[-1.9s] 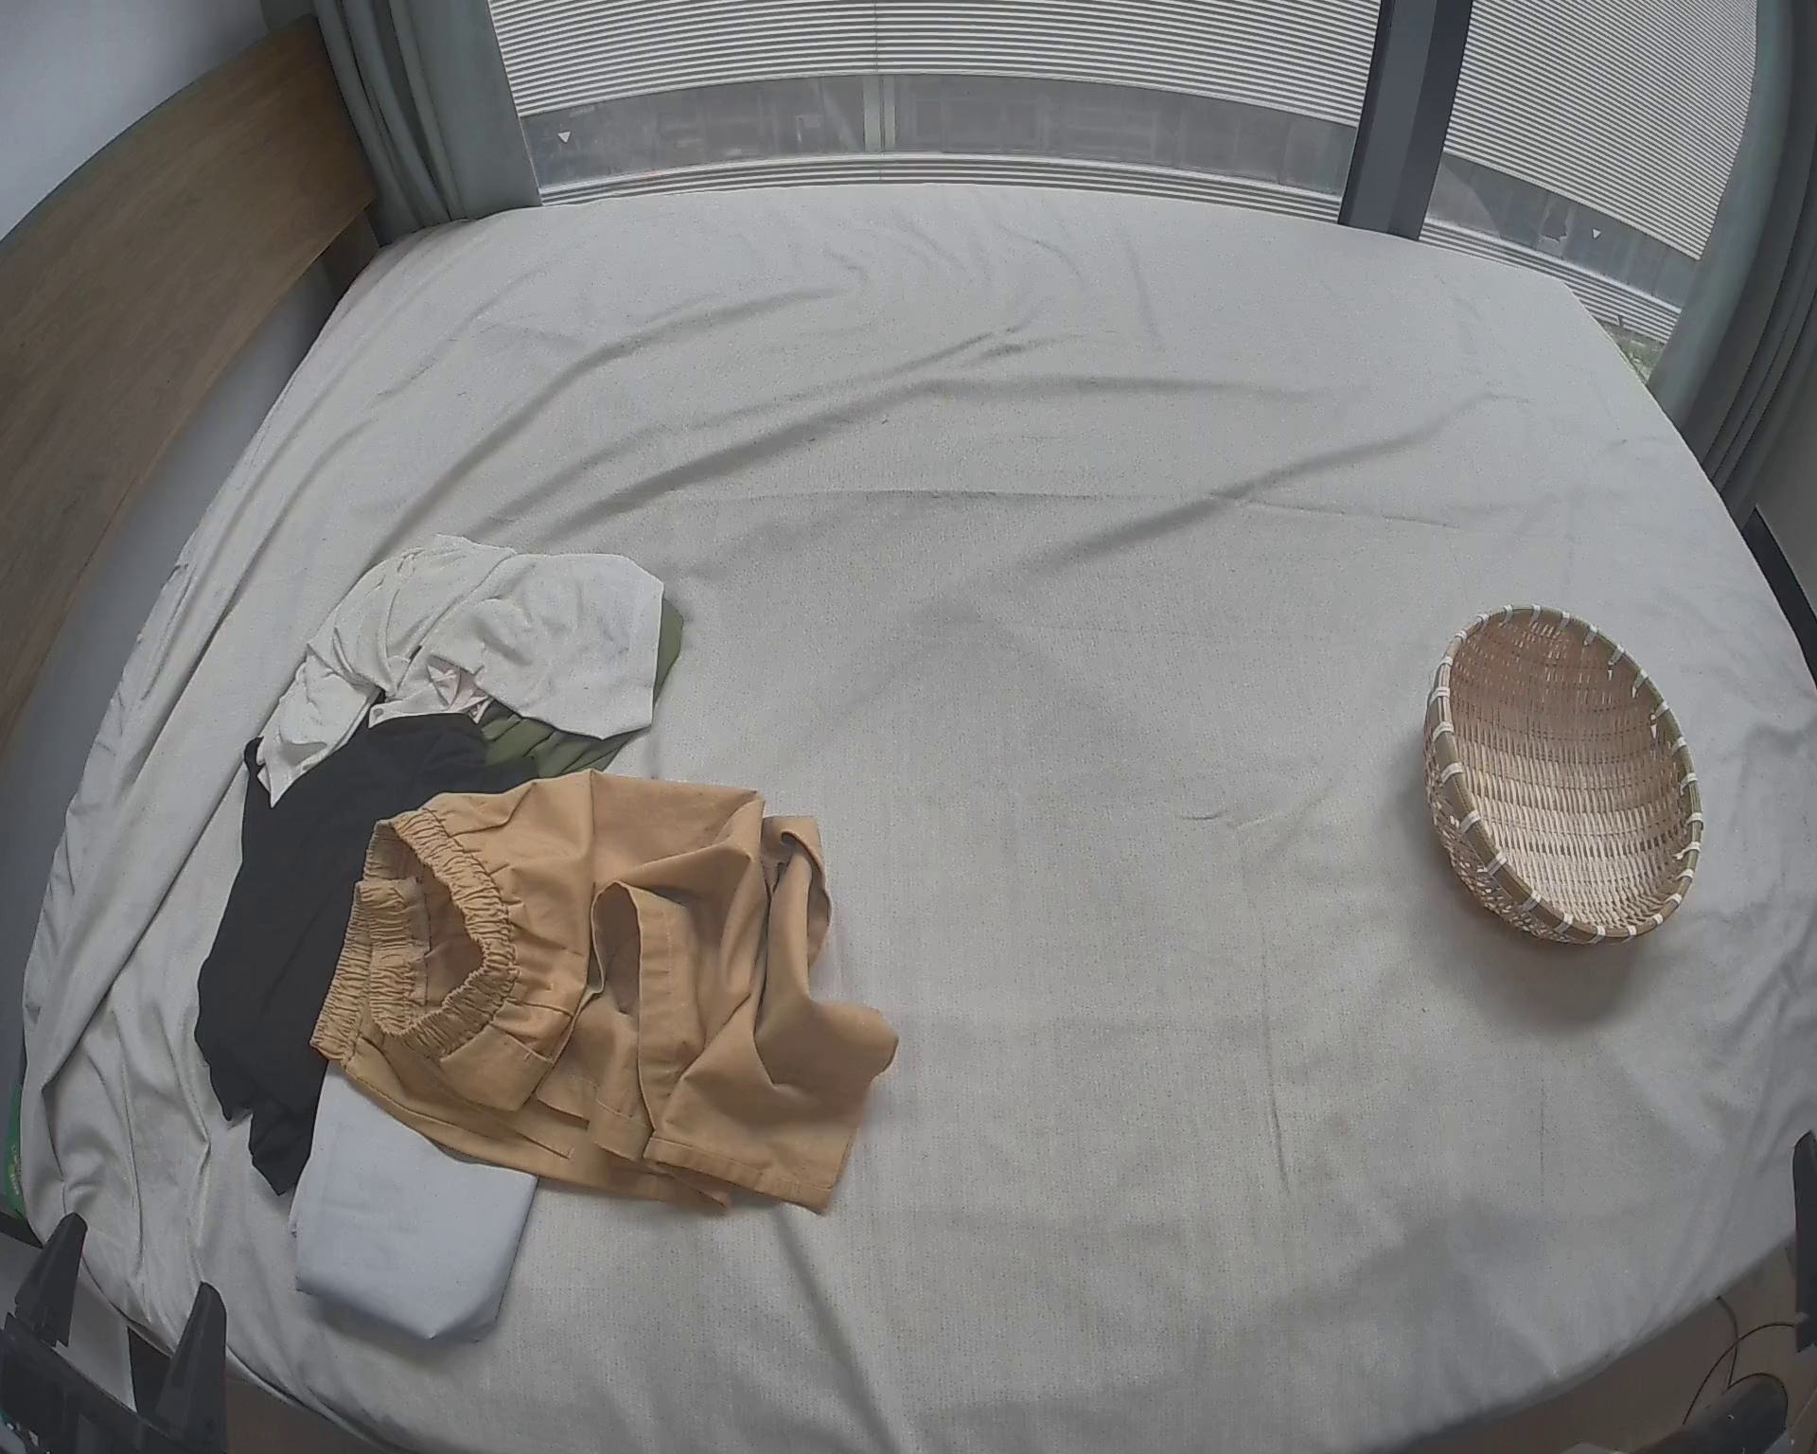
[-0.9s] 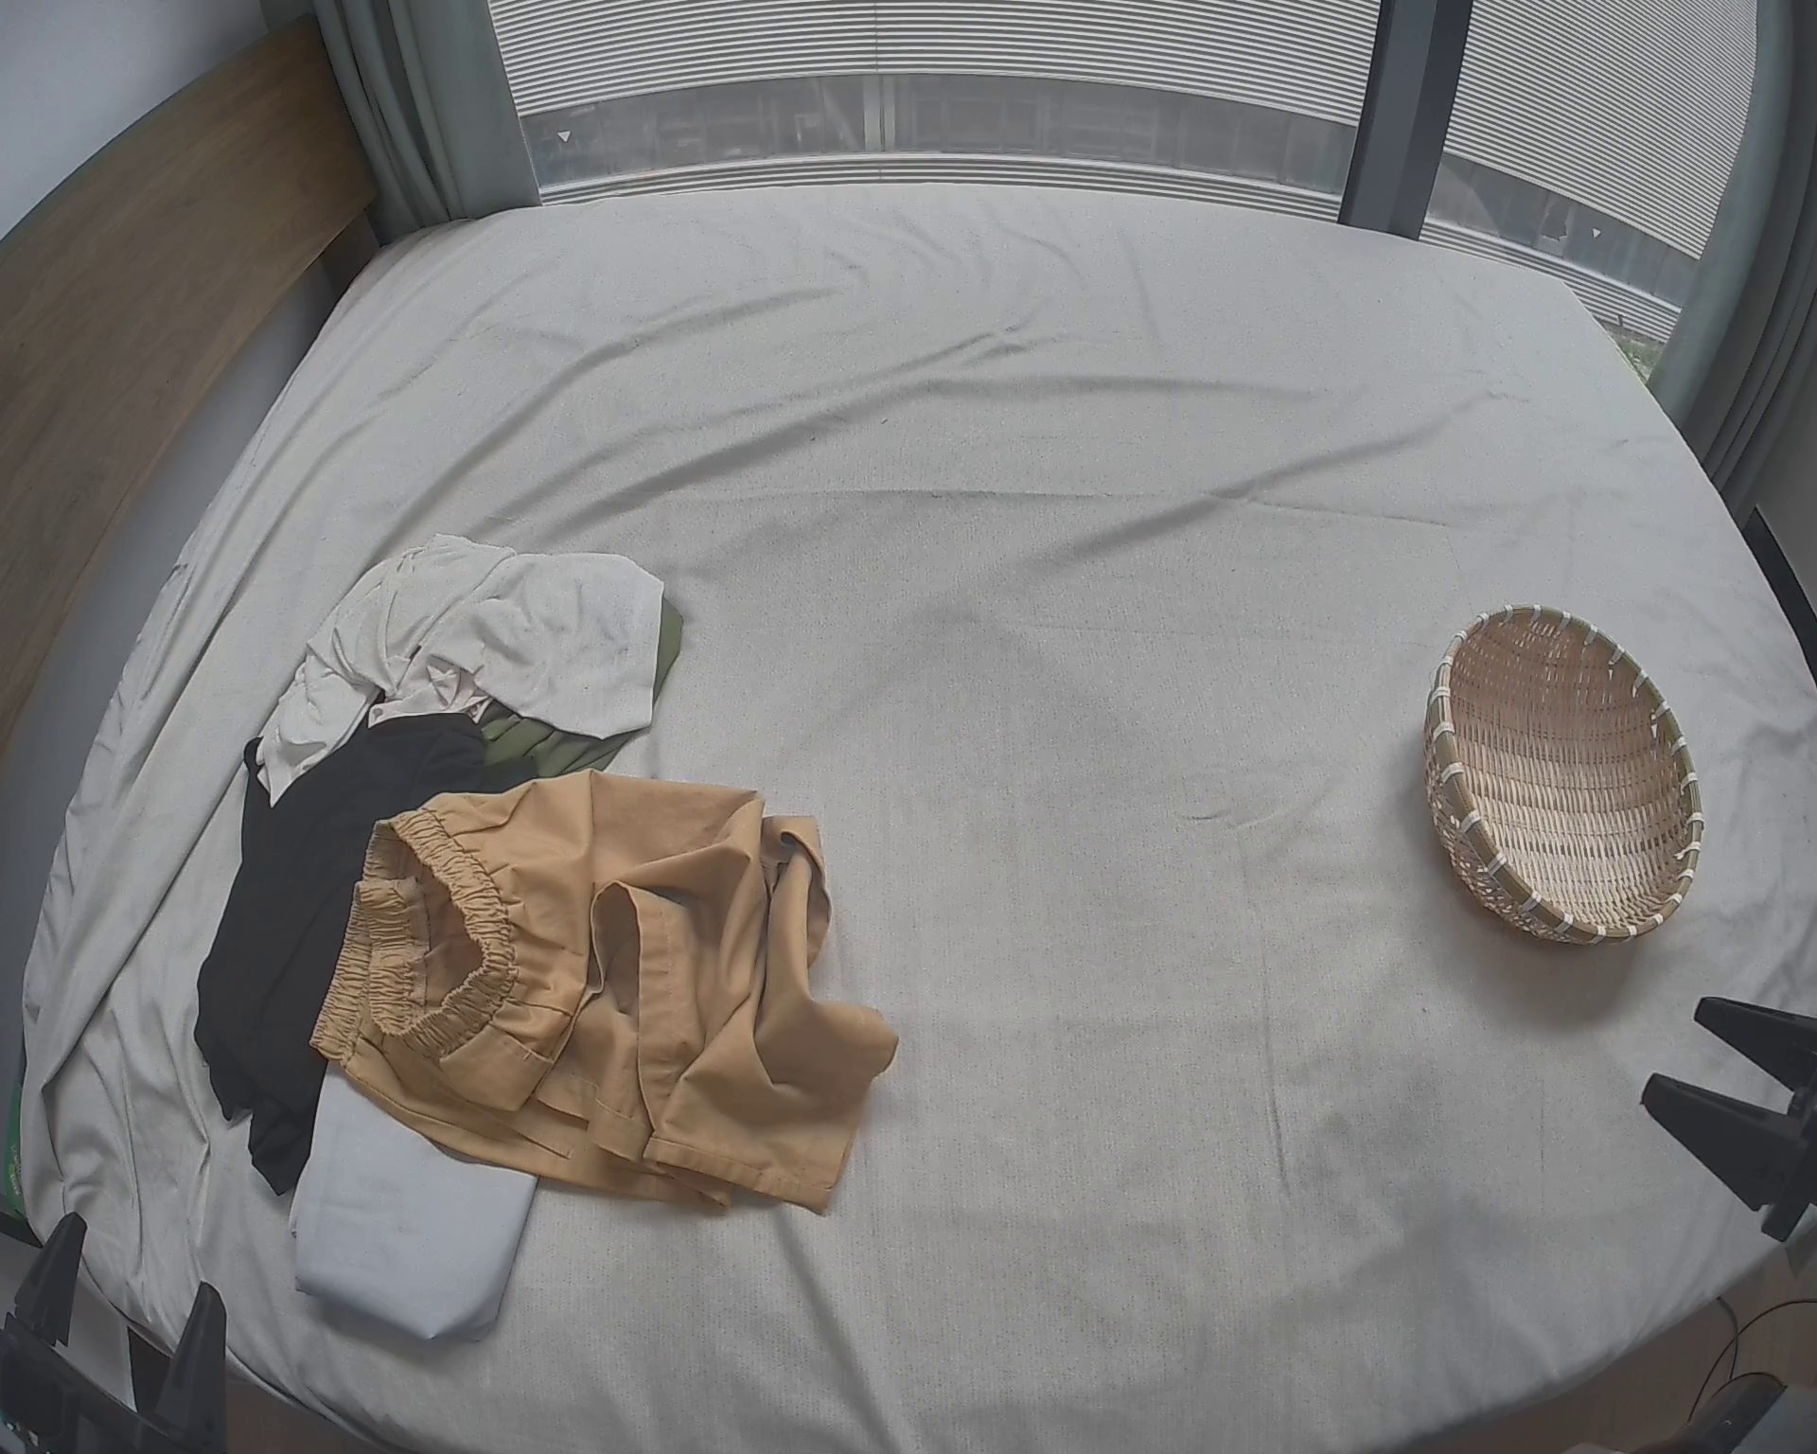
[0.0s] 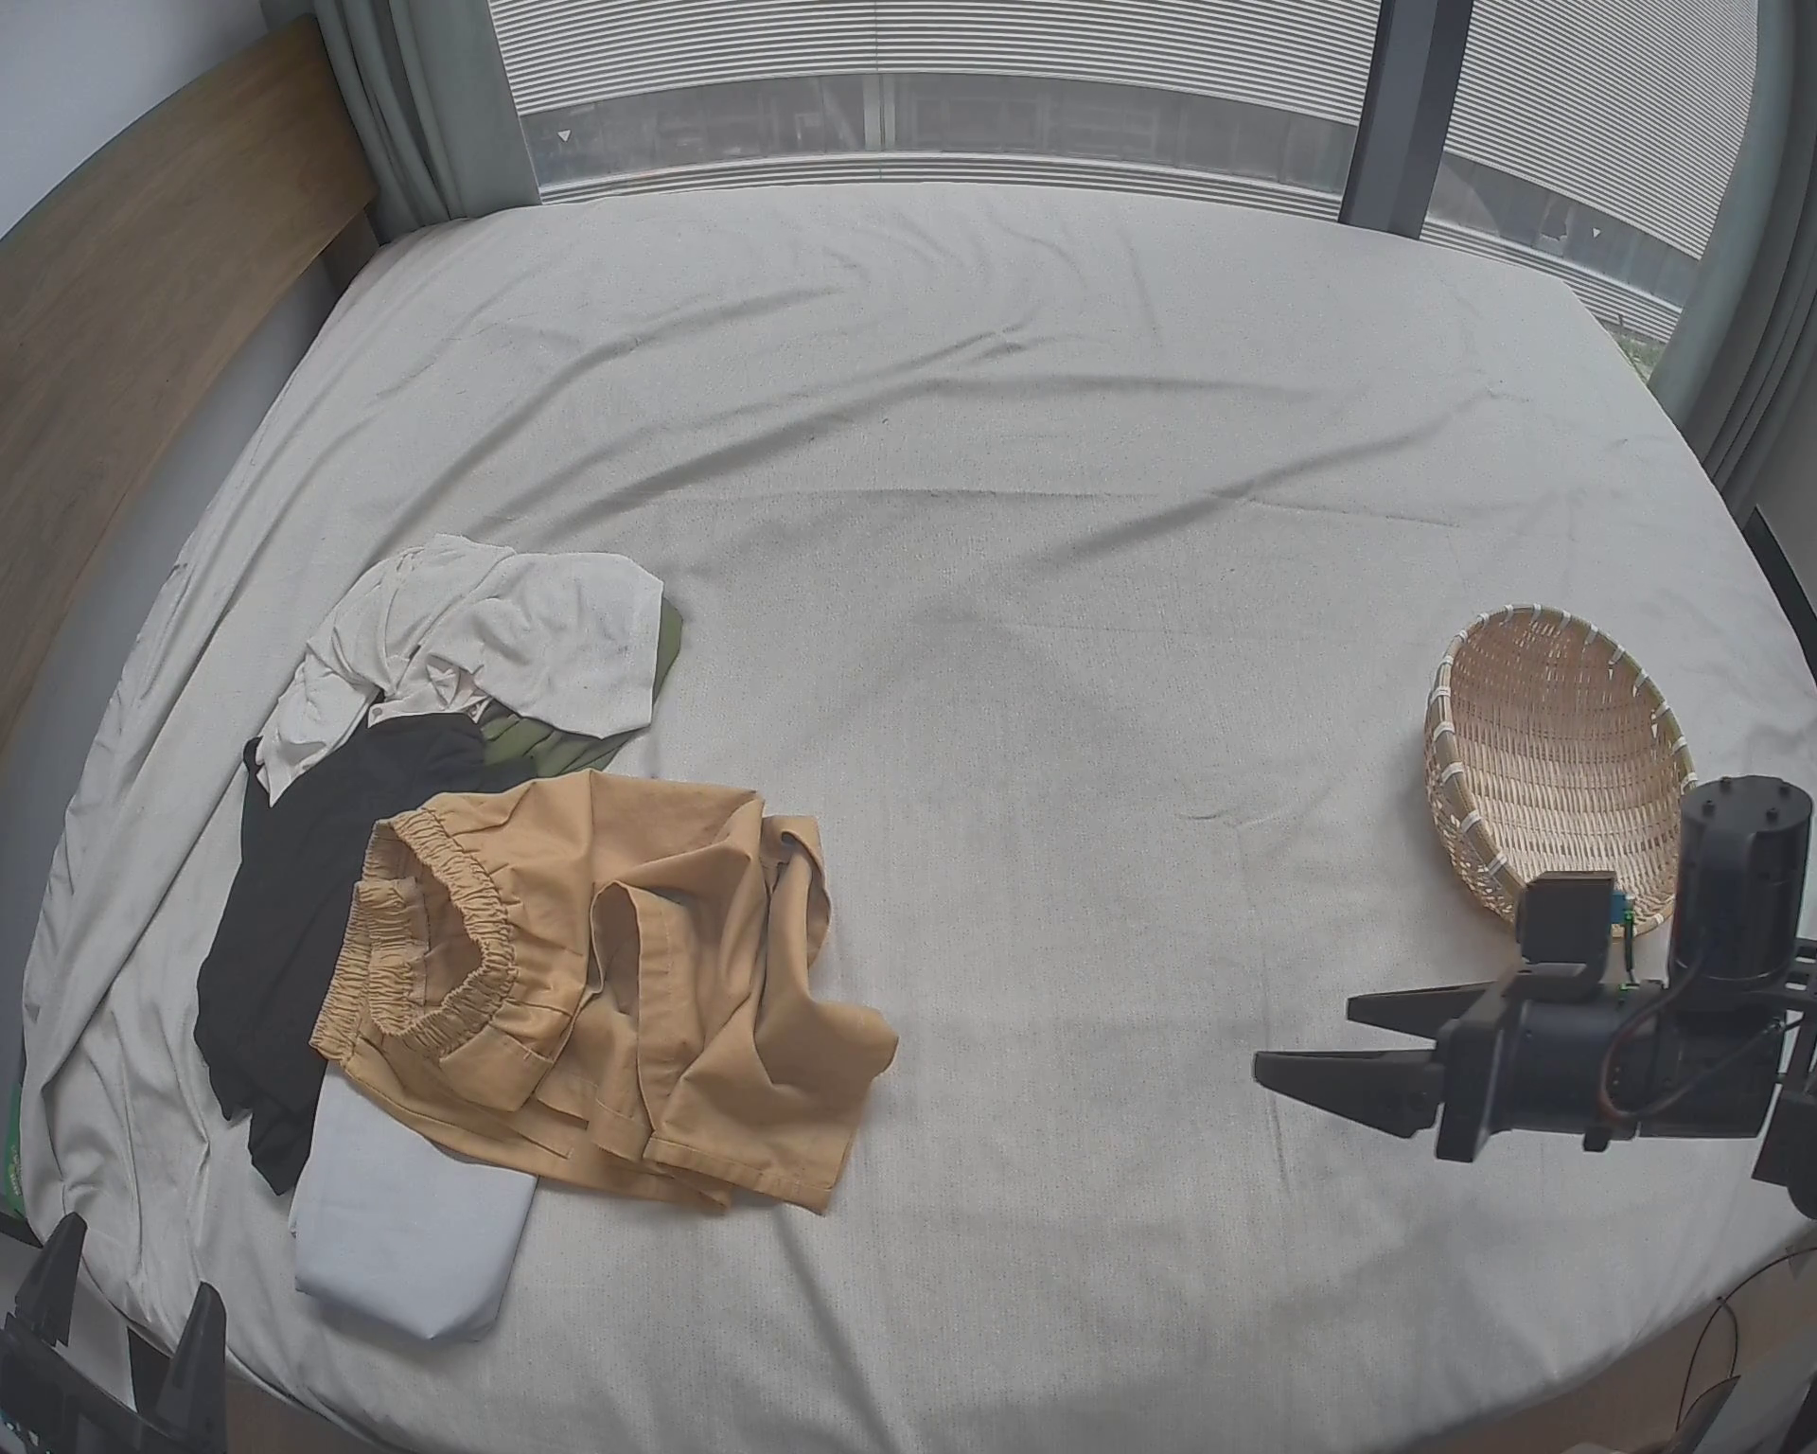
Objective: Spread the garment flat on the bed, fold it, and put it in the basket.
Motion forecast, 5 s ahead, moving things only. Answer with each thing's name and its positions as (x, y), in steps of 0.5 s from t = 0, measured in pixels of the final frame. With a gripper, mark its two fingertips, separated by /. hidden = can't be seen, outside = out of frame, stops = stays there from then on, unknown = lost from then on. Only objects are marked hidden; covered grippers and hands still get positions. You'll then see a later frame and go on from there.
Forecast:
tan drawstring shorts: (613, 985) (613, 985) (613, 985) (613, 985) (613, 985) (613, 985) (615, 989) (625, 993) (644, 996) (666, 998) (687, 1000)
robot's right gripper: (1249, 1048)/(1343, 994) (1114, 1065)/(1225, 1017) (960, 1095)/(1078, 1054) (828, 1132)/(949, 1092) (760, 1164)/(880, 1129) (740, 1150)/(859, 1119) (797, 1135)/(802, 1134) (860, 1136)/(865, 1136) (947, 1111)/(952, 1110) (1005, 1105)/(1010, 1104) (1085, 1089)/(1090, 1088)

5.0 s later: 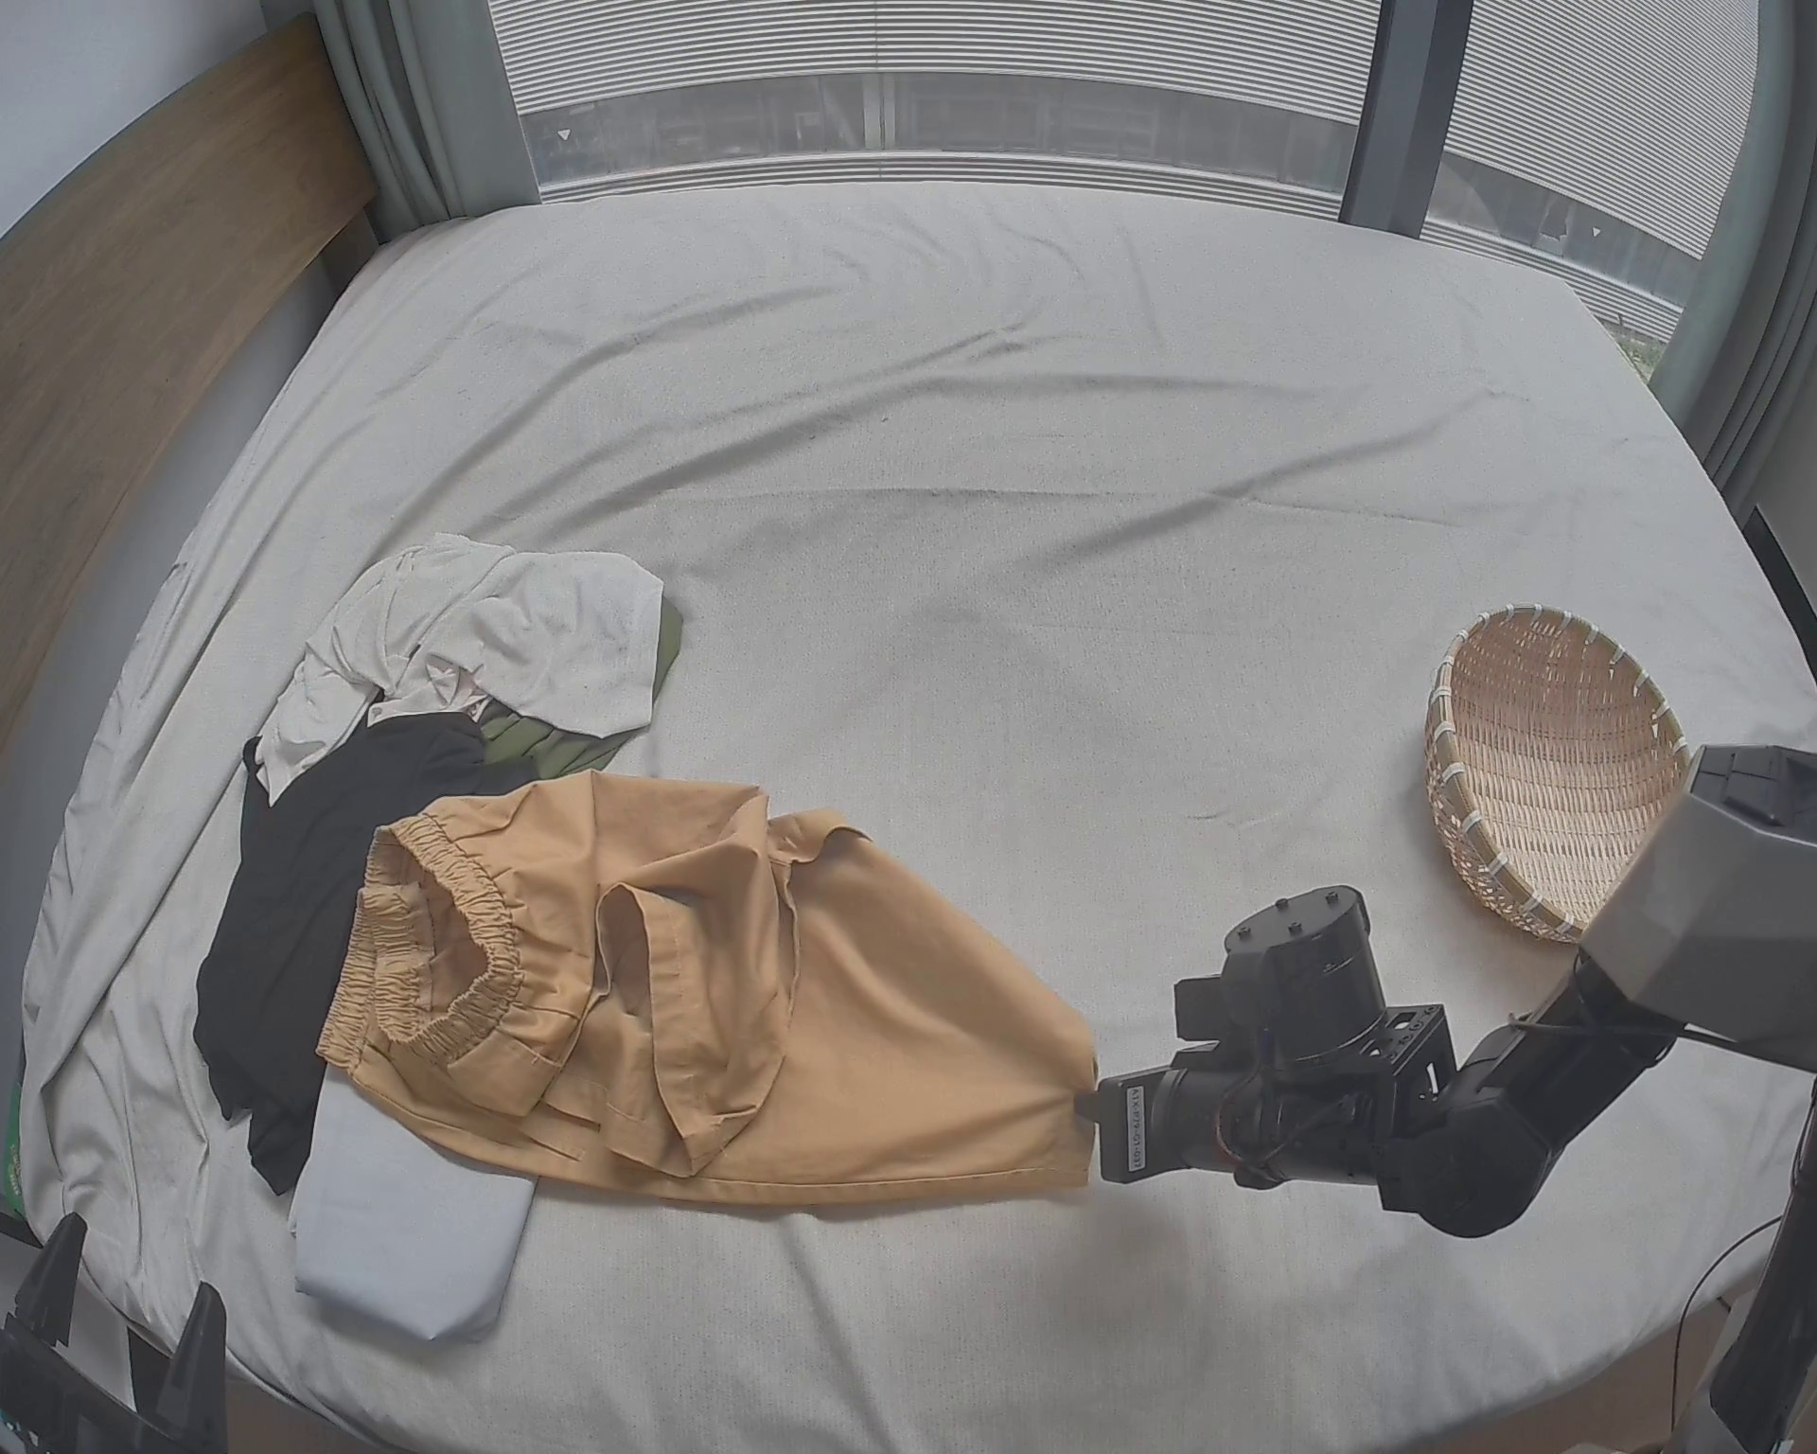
tan drawstring shorts: (687, 1000) (741, 1008) (795, 1020) (870, 1034) (933, 1047) (978, 1055) (995, 1060) stops
robot's right gripper: (1085, 1089)/(1090, 1088) (1153, 1083)/(1158, 1082) (1218, 1096)/(1223, 1095) (1299, 1095)/(1304, 1095) (1354, 1094)/(1358, 1093) (1387, 1092)/(1391, 1091) (1408, 1090)/(1412, 1090) (1413, 1090)/(1418, 1090) (1366, 1044)/(1470, 1031) (1244, 994)/(1356, 941) (1063, 992)/(1185, 939)

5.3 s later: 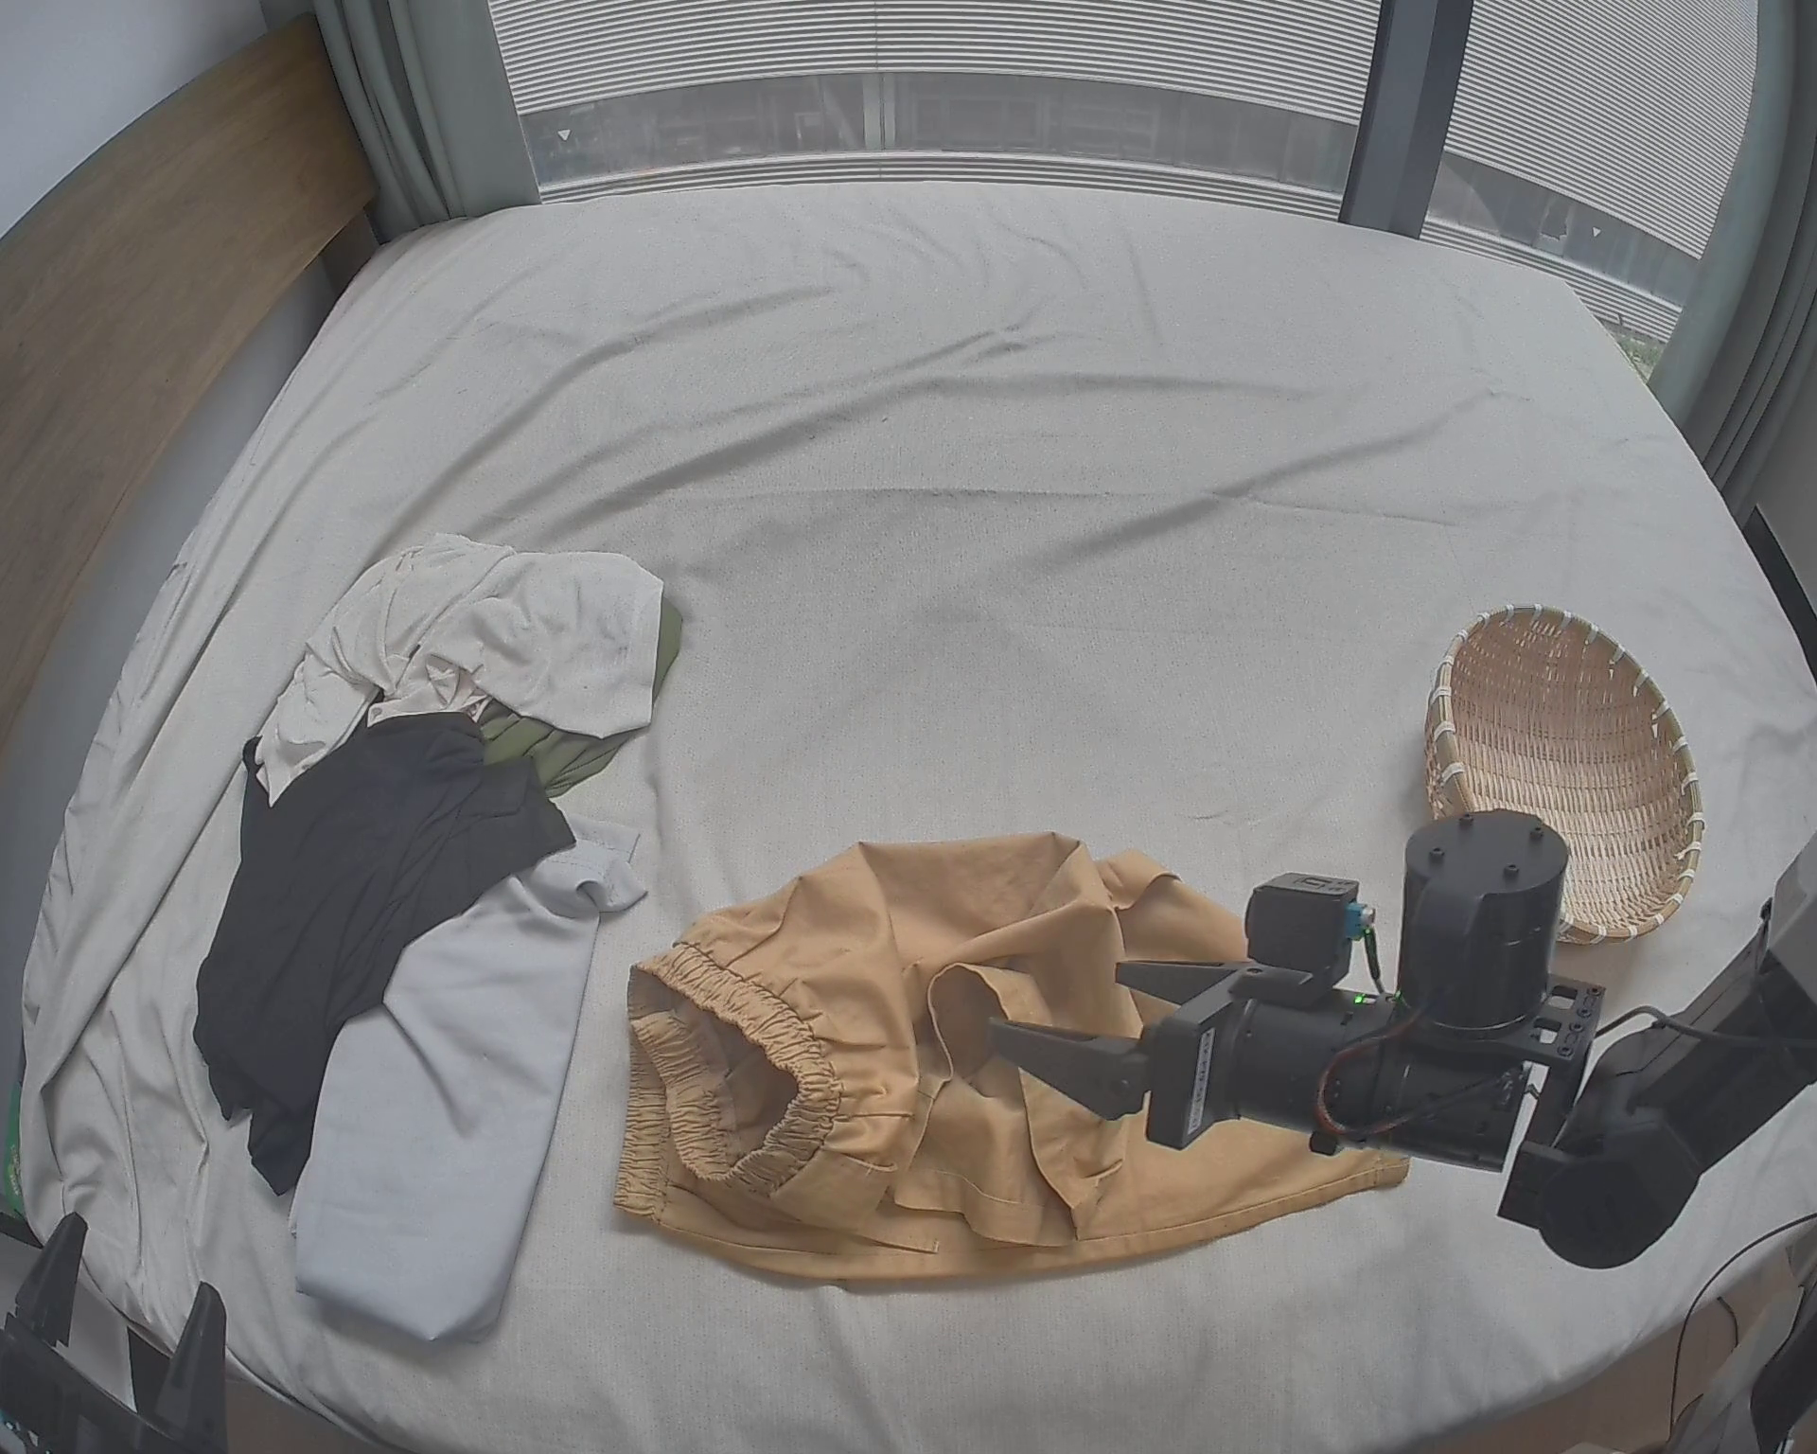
robot's right gripper: (985, 1021)/(1112, 965) (873, 1084)/(1002, 1025) (881, 1077)/(1006, 1032) (907, 1031)/(1031, 995) (966, 1004)/(974, 1002) (981, 1012)/(987, 1010) (1105, 976)/(1110, 975) (1100, 948)/(1105, 948) (1018, 974)/(1112, 961) (913, 1021)/(1039, 1007) (854, 1036)/(978, 1030)

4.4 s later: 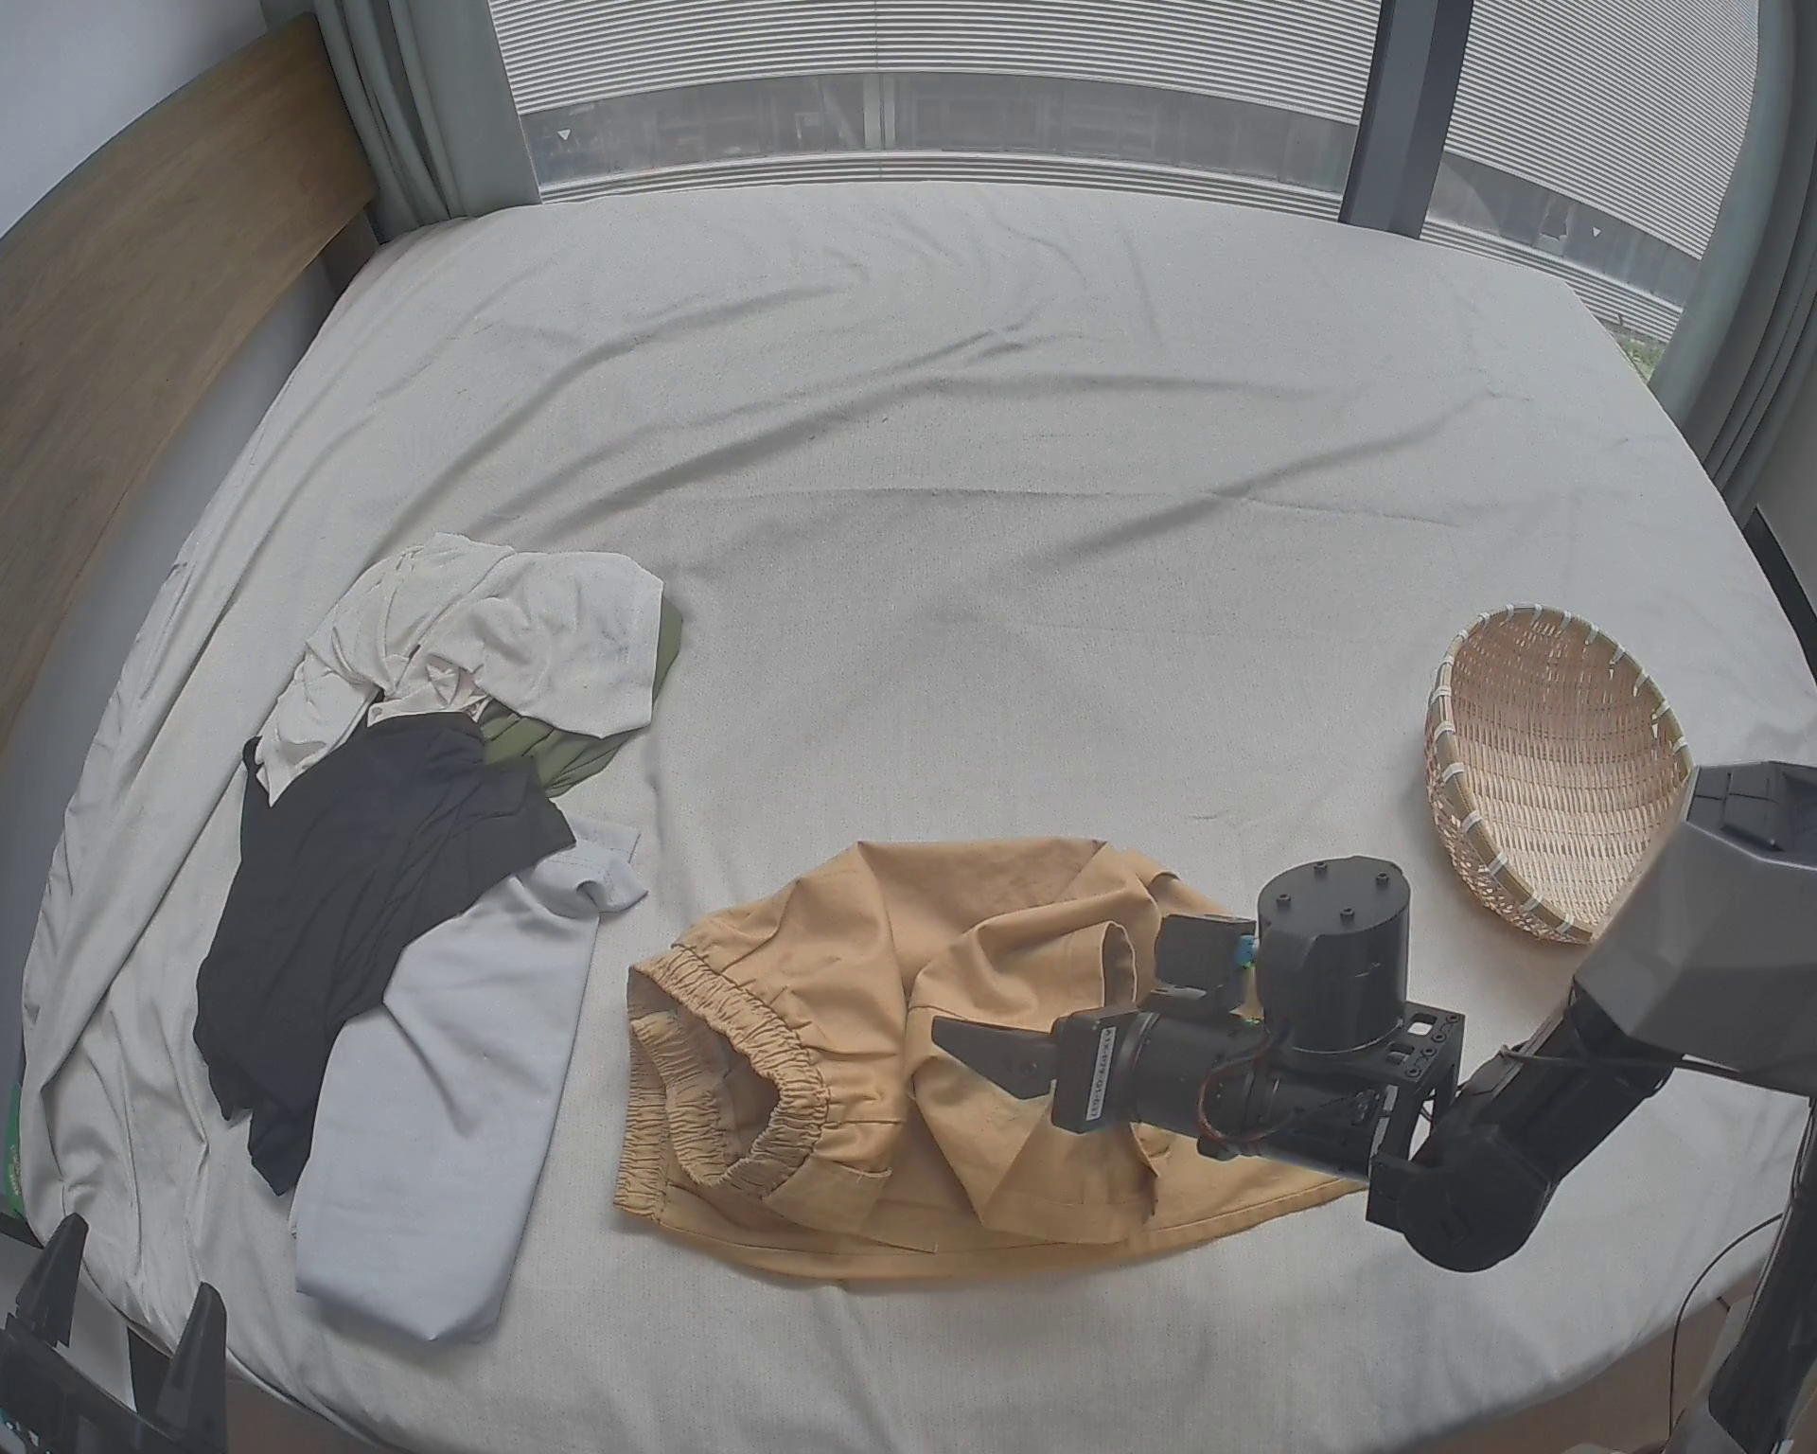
robot's left gripper: (81, 1216)/(205, 1286) (81, 1216)/(205, 1286) (81, 1216)/(205, 1286) (81, 1216)/(205, 1286) (85, 1216)/(215, 1295) (75, 1204)/(203, 1286) outside/(40, 1050) (218, 849)/(303, 894) (372, 951)/(480, 994) (486, 1016)/(604, 1056) (614, 1030)/(740, 1066)
robot's right gripper: (931, 1017)/(1056, 1002) (863, 1035)/(986, 1029) (851, 1015)/(977, 1011) (923, 1006)/(931, 1006) (981, 987)/(987, 987) (1111, 971)/(1116, 971) (1157, 955)/(1161, 956) (1226, 943)/(1231, 944) (1232, 938)/(1236, 939) (1260, 944)/(1264, 945) (1272, 943)/(1277, 944)

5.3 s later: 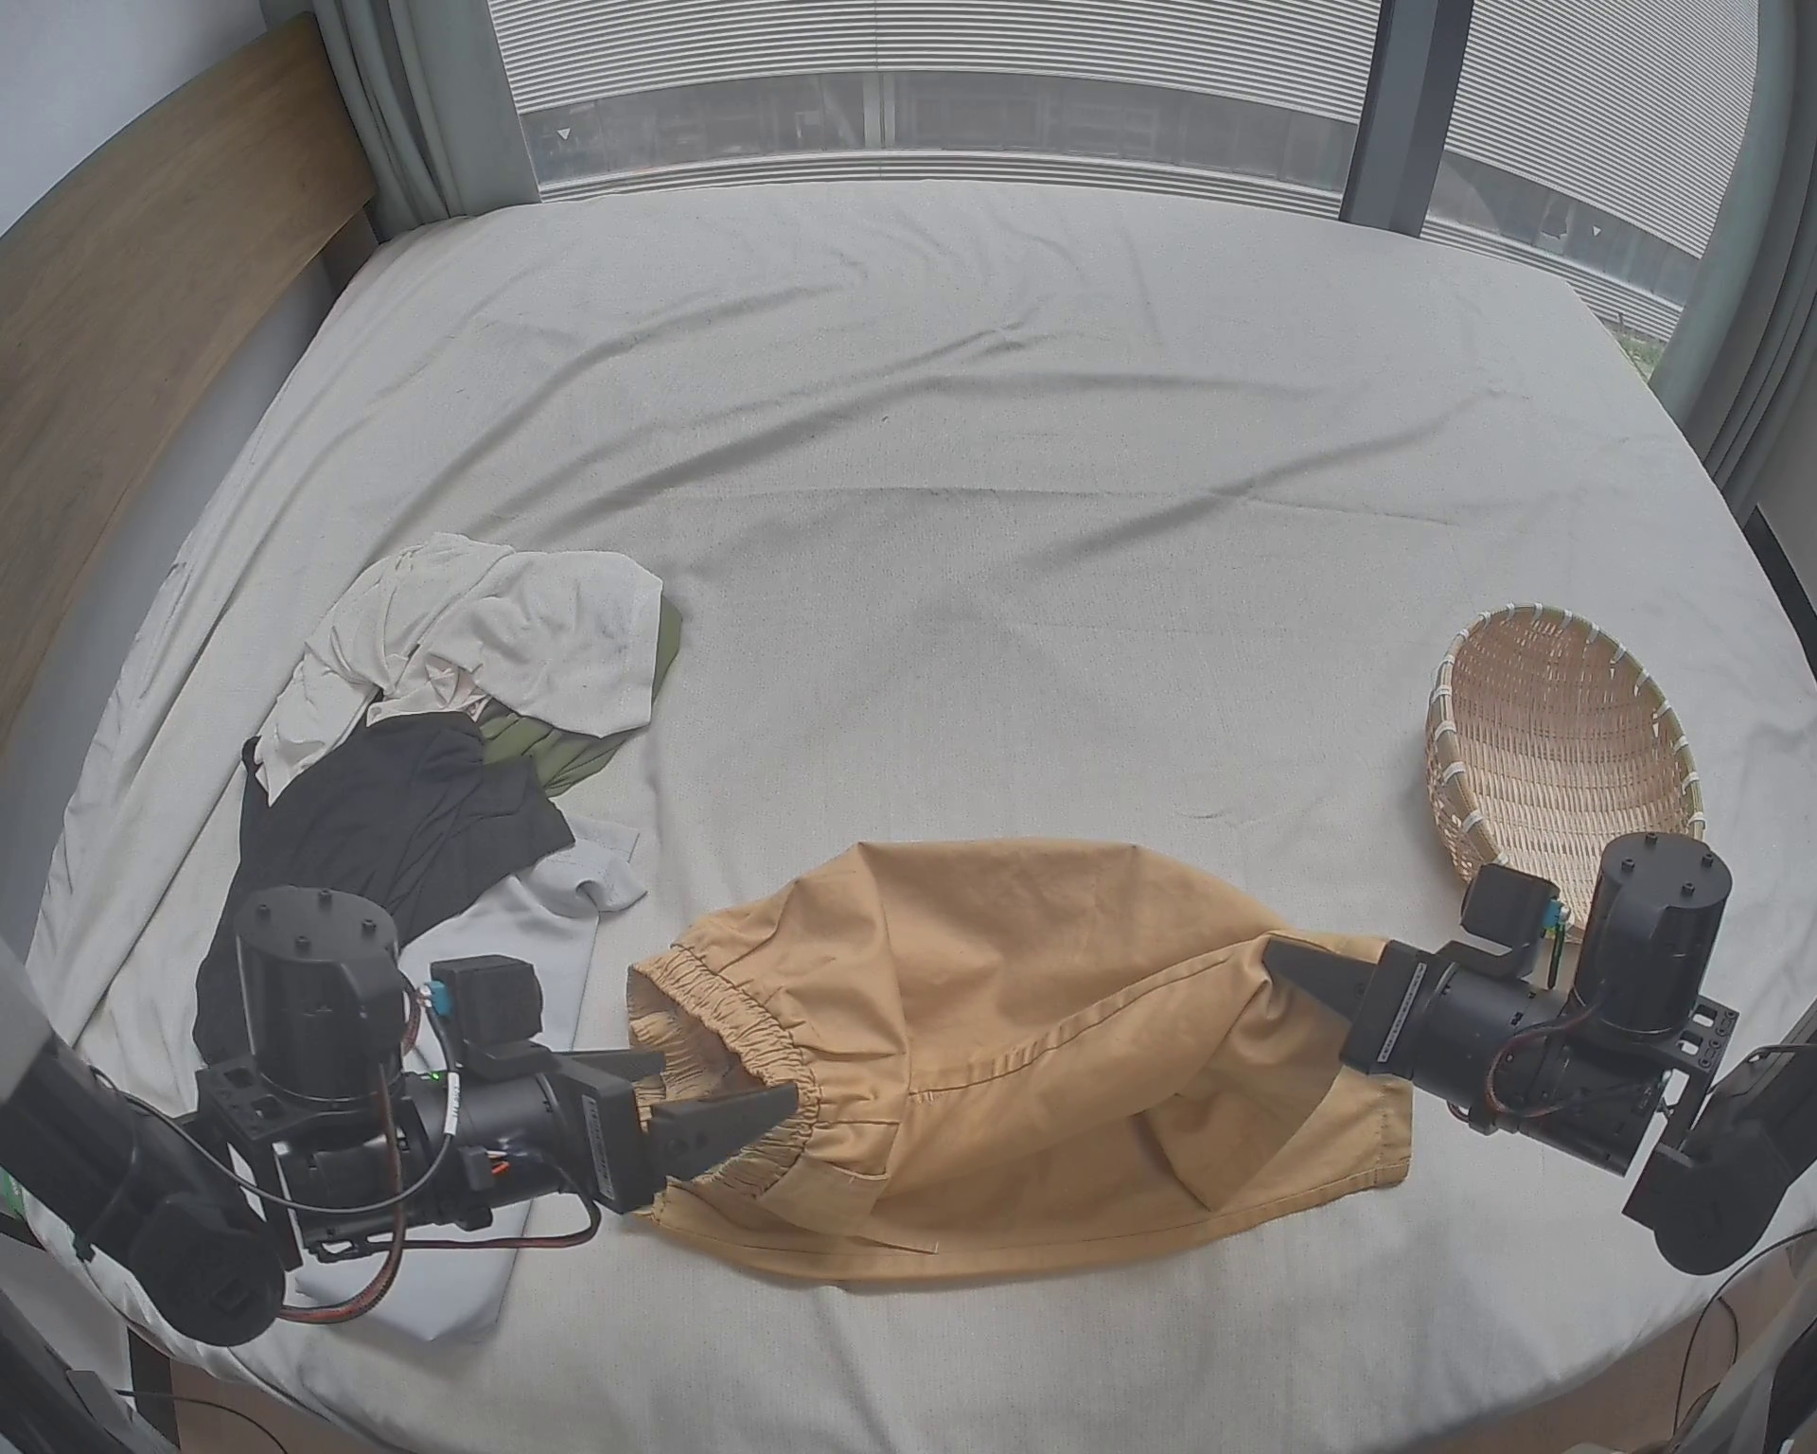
tan drawstring shorts: (1014, 1059) (1014, 1059) (1014, 1059) (1014, 1059) (1015, 1056) (1022, 1038) (1023, 1022) (1019, 1006) (1017, 992) (1021, 982) (1027, 962)
robot's left gripper: (668, 1063)/(795, 1100) (728, 1078)/(853, 1117) (778, 1116)/(901, 1159) (801, 1104)/(903, 1141) (844, 1095)/(851, 1098) (818, 965)/(825, 967) (711, 874)/(717, 875) (651, 817)/(656, 817) (644, 824)/(649, 824) (618, 803)/(622, 803) (610, 777)/(615, 776)
robot's right gripper: (1274, 940)/(1278, 941) (1276, 941)/(1280, 943) (1282, 937)/(1286, 938) (1284, 937)/(1288, 938) (1285, 936)/(1289, 937) (1325, 882)/(1328, 883) (1380, 782)/(1382, 783) (1380, 764)/(1381, 766) (1413, 755)/(1414, 756) (1473, 719)/(1474, 720) (1502, 680)/(1502, 681)

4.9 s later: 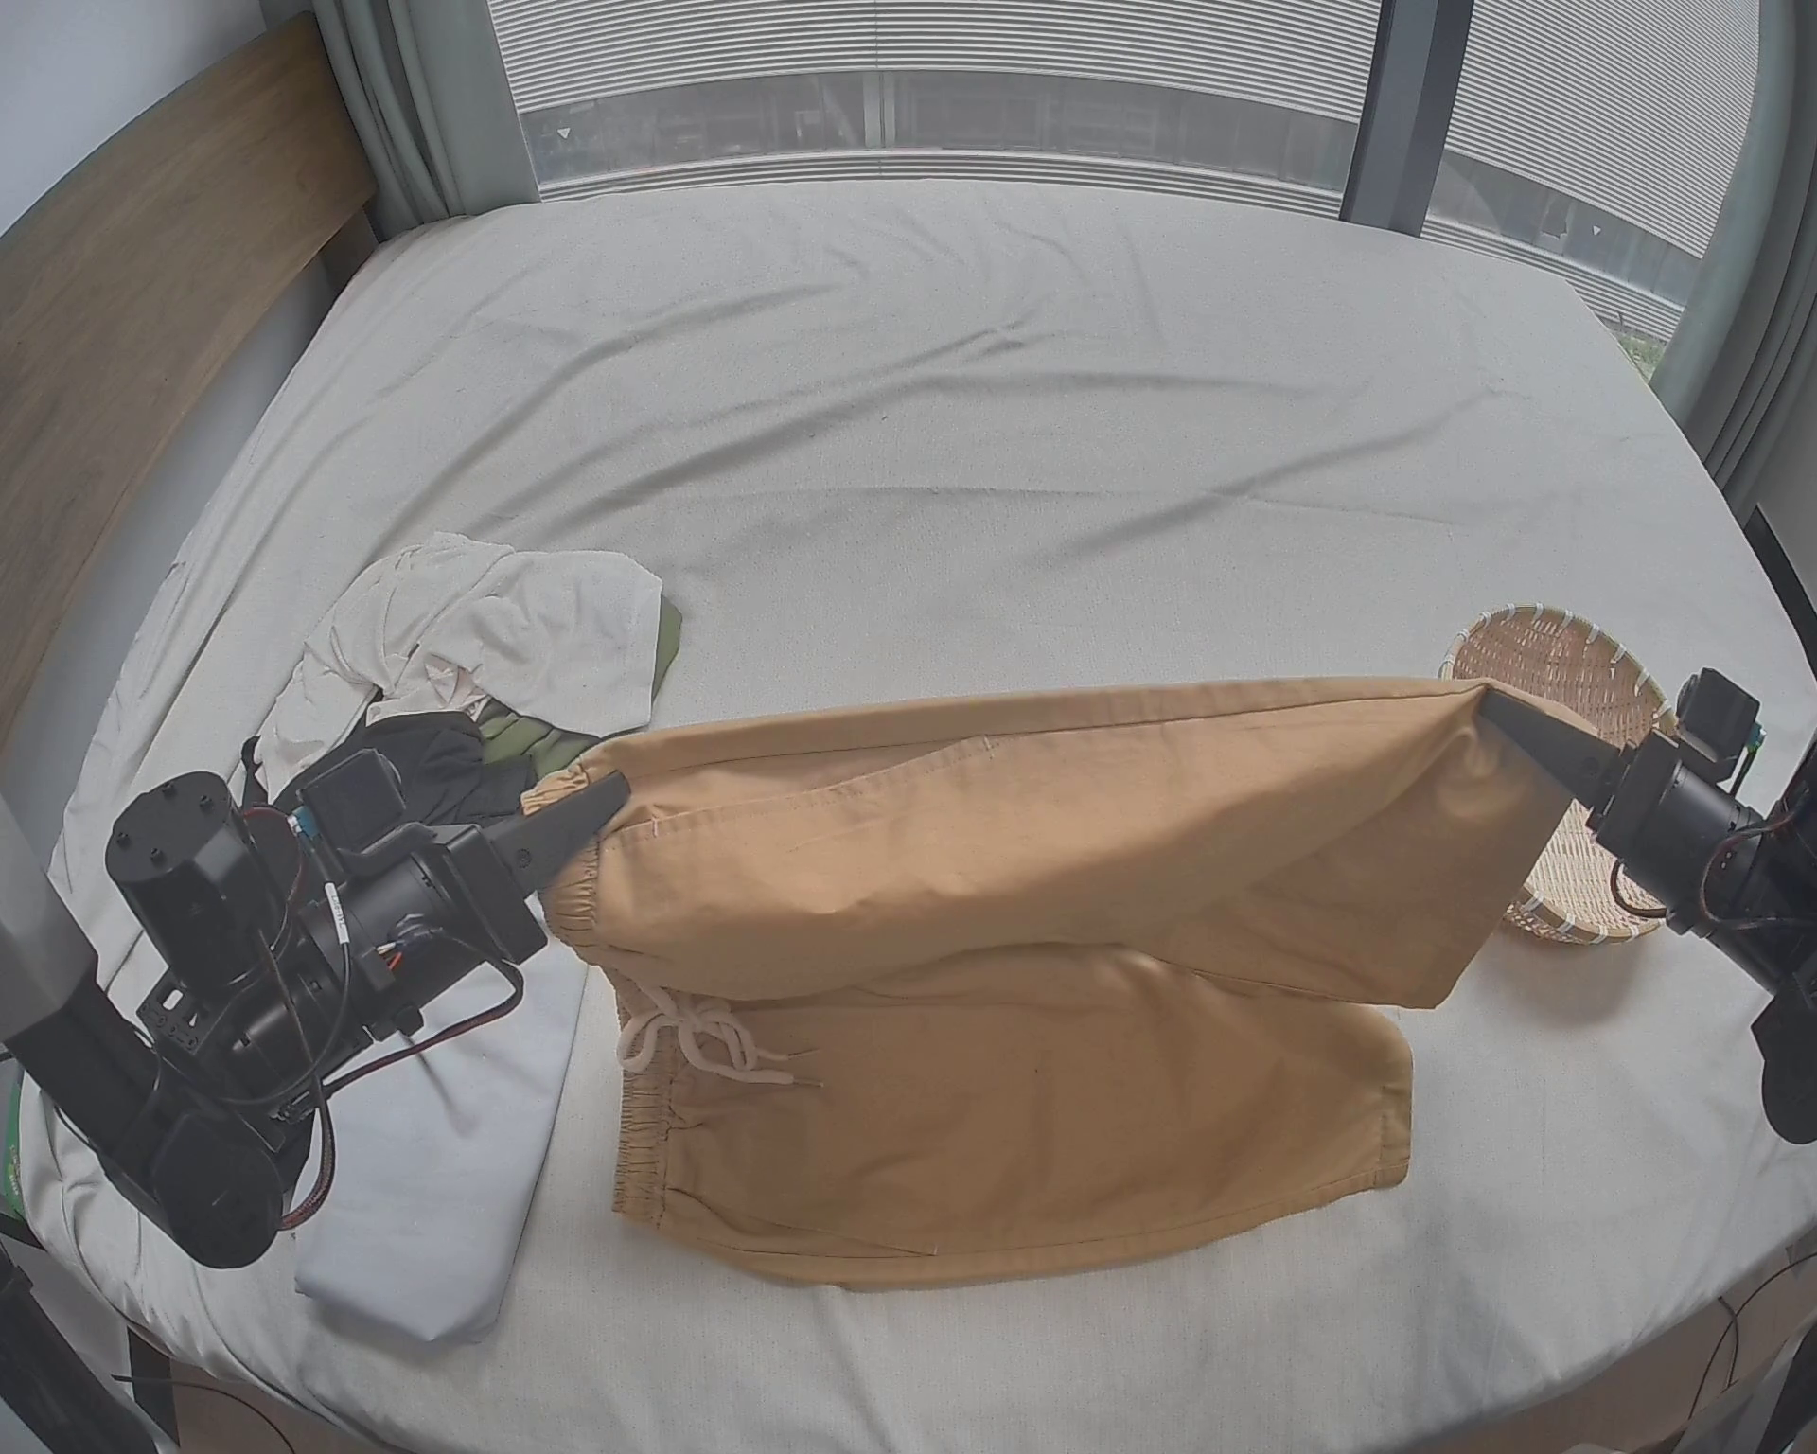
tan drawstring shorts: (1028, 966) (1025, 948) (1022, 934) (1020, 930) (1019, 923) (1014, 914) (1008, 909) (1004, 911) (989, 927) (981, 942) (982, 946)
robot's left gripper: (613, 782)/(617, 782) (585, 747)/(590, 746) (560, 728)/(564, 727) (561, 731)/(566, 730) (584, 697)/(588, 696) (604, 685)/(608, 684) (618, 652)/(623, 650) (642, 648)/(647, 647) (619, 651)/(686, 622) (604, 710)/(686, 666) (578, 802)/(663, 757)
robot's right gripper: (1497, 687)/(1498, 688) (1509, 664)/(1509, 665) (1518, 654)/(1518, 656) (1521, 654)/(1522, 656) (1508, 629)/(1509, 630) (1471, 601)/(1472, 603) (1431, 587)/(1432, 588) (1390, 588)/(1391, 589) (1367, 575)/(1384, 588) (1357, 593)/(1392, 620) (1379, 730)/(1413, 758)

